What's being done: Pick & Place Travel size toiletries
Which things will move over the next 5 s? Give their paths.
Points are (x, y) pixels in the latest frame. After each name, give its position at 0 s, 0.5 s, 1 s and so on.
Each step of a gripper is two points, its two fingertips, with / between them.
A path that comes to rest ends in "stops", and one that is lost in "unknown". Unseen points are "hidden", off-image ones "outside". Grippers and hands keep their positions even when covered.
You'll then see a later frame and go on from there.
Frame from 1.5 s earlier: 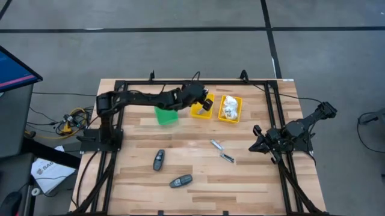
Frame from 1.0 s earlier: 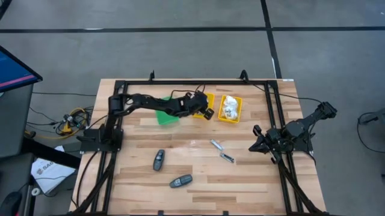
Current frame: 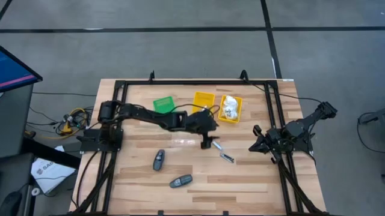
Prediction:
silver nail clipper: (217, 145) (217, 145) (217, 145) (217, 145) (216, 140) (219, 117) (209, 101) (204, 105) (203, 108) stops
robot's left gripper: (219, 127)/(220, 137) (221, 134)/(220, 145) (221, 136)/(219, 146) (219, 144)/(216, 153) (218, 147)/(217, 148) (222, 121)/(223, 123) (209, 97)/(210, 98) (201, 104)/(202, 104) (202, 106)/(206, 110) (220, 127)/(220, 138) (229, 150)/(225, 161)

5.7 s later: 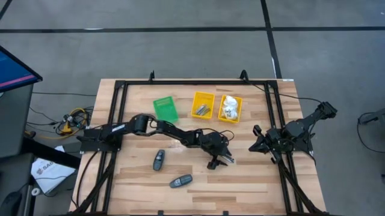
silver nail clipper: (227, 158) (228, 158) (233, 150) (223, 104) (206, 98) (200, 101) hidden hidden hidden (198, 108) (198, 108)
robot's left gripper: (231, 157)/(227, 166) (229, 159)/(228, 161) (235, 149)/(235, 151) (225, 94)/(226, 96) (204, 96)/(206, 97) (201, 99)/(202, 100) (204, 103)/(205, 104) (205, 107)/(210, 110) (213, 113)/(217, 118) (195, 131)/(199, 139) (158, 150)/(163, 156)

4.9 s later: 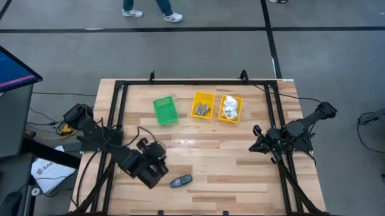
dark grey roll-on deodorant: hidden (159, 160) (159, 160) (159, 160) (161, 161) (161, 145) (161, 126) (161, 106) hidden (164, 112) (164, 112)
robot's left gripper: (162, 148)/(167, 155) (155, 150)/(163, 155) (157, 148)/(165, 153) (158, 153)/(166, 157) (158, 157)/(166, 161) (160, 159)/(165, 161) (166, 142)/(170, 143) (160, 101)/(165, 101) (165, 105)/(170, 105) (165, 105)/(171, 106) (177, 122)/(182, 128)

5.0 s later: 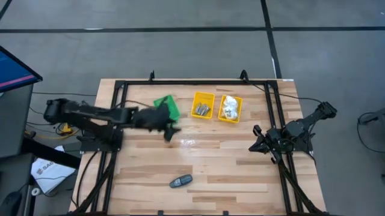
dark grey roll-on deodorant: (181, 181) (181, 181) (181, 181) (181, 181) (181, 180) (180, 173) (176, 148) (173, 124) (171, 105) (171, 106) (170, 108)
robot's left gripper: (177, 122)/(182, 128) (175, 172)/(173, 185) (179, 178)/(178, 191) (182, 175)/(183, 186) (182, 173)/(184, 184) (182, 172)/(185, 181) (183, 168)/(186, 175) (176, 117)/(182, 122) (170, 101)/(177, 103) (169, 103)/(176, 104) (171, 102)/(182, 104)

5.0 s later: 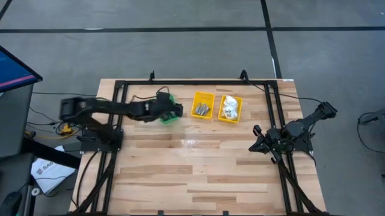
robot's left gripper: (171, 102)/(182, 104) (163, 118)/(164, 119) (144, 154)/(144, 154) (137, 164)/(137, 164) (138, 166)/(138, 166) (136, 159)/(136, 159) (127, 162)/(127, 162) (125, 169)/(125, 169) (129, 166)/(129, 166) stops

